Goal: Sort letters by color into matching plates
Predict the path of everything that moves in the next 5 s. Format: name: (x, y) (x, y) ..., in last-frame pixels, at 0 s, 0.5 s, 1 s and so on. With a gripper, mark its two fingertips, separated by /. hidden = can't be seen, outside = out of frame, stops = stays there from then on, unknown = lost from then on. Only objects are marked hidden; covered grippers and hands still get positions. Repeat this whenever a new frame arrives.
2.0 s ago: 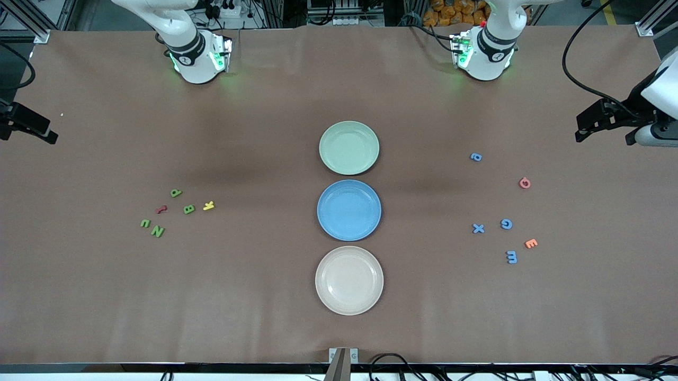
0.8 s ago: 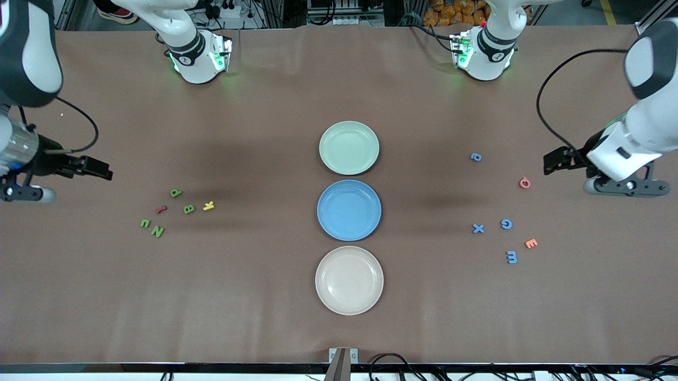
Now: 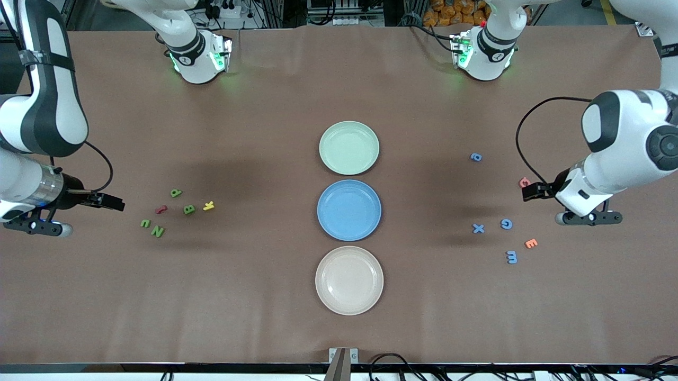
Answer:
robot's left gripper: (525, 199)/(558, 198) (519, 210)/(551, 211) (504, 218)/(534, 221) (500, 220)/(529, 223) (496, 222)/(524, 224) (493, 220)/(520, 222) (500, 222)/(512, 223) (501, 223)/(511, 224) (503, 228)/(514, 229) (493, 229)/(503, 230) (458, 223)/(468, 222)
robot's right gripper: (91, 202)/(122, 207) (109, 211)/(135, 219) (124, 222)/(144, 231) (137, 229)/(154, 238) (150, 229)/(166, 237) (149, 228)/(166, 235) (152, 228)/(167, 234) (152, 229)/(163, 234) (153, 230)/(162, 233) (159, 228)/(168, 231) (180, 222)/(189, 225)

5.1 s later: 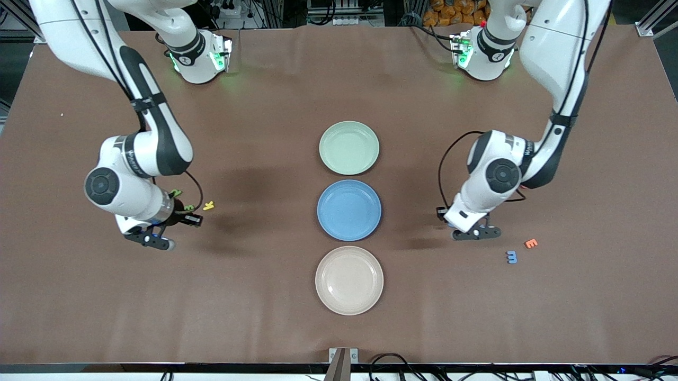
robot's left gripper: (447, 221)/(457, 220) (405, 213)/(415, 211) (375, 204)/(386, 201) (357, 205)/(370, 202) (363, 208)/(391, 201) (383, 206)/(411, 201) (417, 198)/(446, 192) (470, 191)/(496, 180) (491, 181)/(515, 166) (473, 173)/(496, 158) (472, 165)/(488, 148)
robot's right gripper: (189, 220)/(199, 223) (236, 208)/(245, 211) (272, 186)/(281, 189) (301, 163)/(310, 166) (319, 153)/(328, 156) (331, 151)/(340, 154) (331, 150)/(347, 158) (313, 155)/(338, 168) (264, 158)/(291, 176) (222, 159)/(251, 177) (171, 172)/(204, 177)

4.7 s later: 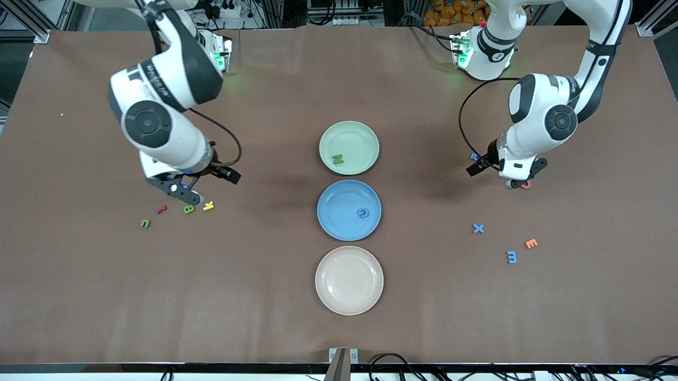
robot's left gripper: (470, 171)/(490, 156) (475, 158)/(491, 141) (482, 156)/(491, 134) (481, 161)/(485, 138) (473, 165)/(477, 142) (471, 165)/(477, 142) (474, 167)/(480, 145) (475, 169)/(479, 147) (474, 169)/(479, 149) (474, 165)/(476, 158) (474, 168)/(476, 161)
robot's right gripper: (203, 162)/(233, 178) (163, 177)/(196, 178) (156, 188)/(186, 182) (160, 197)/(187, 187) (167, 199)/(191, 190) (171, 203)/(193, 195) (174, 207)/(193, 199) (174, 210)/(192, 203) (176, 210)/(194, 204) (179, 210)/(196, 204) (182, 209)/(195, 205)

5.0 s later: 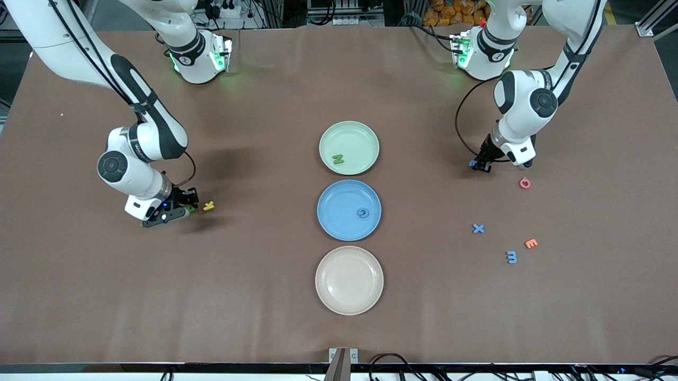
green letter B: (189, 210) (185, 211) (184, 212) (210, 199) (228, 190) hidden hidden hidden hidden hidden (329, 149)
small blue letter g: (474, 163) (470, 177) (467, 189) hidden hidden hidden hidden (366, 222) stops
robot's left gripper: (475, 169)/(476, 162) (478, 187)/(479, 180) (463, 198)/(466, 191) (437, 213)/(443, 207) (404, 221)/(410, 216) (371, 223)/(377, 218) (358, 223)/(370, 217) (376, 230)/(402, 219) (427, 244)/(456, 238) (453, 230)/(482, 231) (465, 223)/(494, 227)
robot's right gripper: (182, 209)/(195, 205) (184, 210)/(193, 207) (170, 212)/(180, 209) (191, 204)/(202, 202) (244, 178)/(255, 178) (291, 154)/(301, 156) (322, 141)/(332, 143) (328, 149)/(340, 152) (325, 151)/(342, 156) (284, 164)/(301, 167) (237, 164)/(256, 166)

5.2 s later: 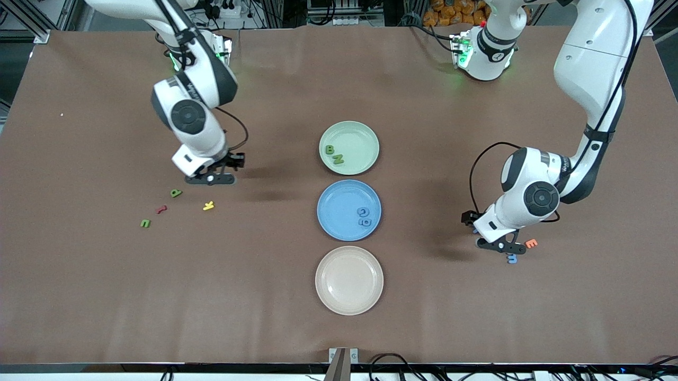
blue letter X: (478, 229) hidden hidden (478, 229) hidden hidden (475, 249) (472, 247) (467, 246) (467, 248) (431, 234)
robot's left gripper: (467, 224)/(495, 228) (460, 224)/(487, 229) (460, 224)/(487, 229) (465, 226)/(485, 230) (470, 228)/(480, 230) (465, 235)/(475, 235) (466, 248)/(477, 247) (465, 249)/(476, 248) (463, 248)/(473, 246) (458, 251)/(469, 248) (428, 239)/(438, 236)
robot's right gripper: (214, 169)/(234, 168) (170, 183)/(190, 179) (161, 189)/(180, 183) (161, 196)/(179, 188) (164, 198)/(181, 190) (167, 196)/(184, 188) stops

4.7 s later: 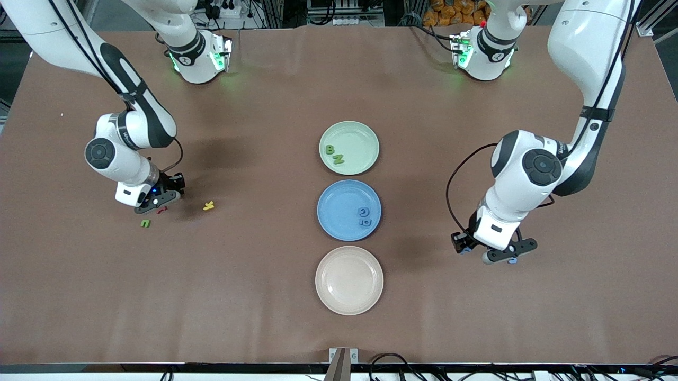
blue letter X: (466, 249) (413, 227) (381, 215) hidden hidden hidden (372, 207) stops
robot's left gripper: (457, 250)/(467, 247) (408, 230)/(418, 227) (362, 211)/(372, 208) (364, 211)/(374, 208) (360, 208)/(374, 204) (361, 213)/(389, 205) (413, 242)/(441, 233) (449, 250)/(477, 243) (476, 246)/(507, 246) (500, 248)/(529, 250) (499, 252)/(528, 254)
robot's right gripper: (171, 196)/(181, 191) (171, 195)/(180, 191) (164, 195)/(174, 190) (176, 191)/(186, 187) (207, 184)/(218, 181) (237, 178)/(248, 176) (272, 165)/(283, 164) (302, 151)/(313, 152) (324, 154)/(335, 156) (334, 153)/(345, 155) (324, 152)/(349, 160)

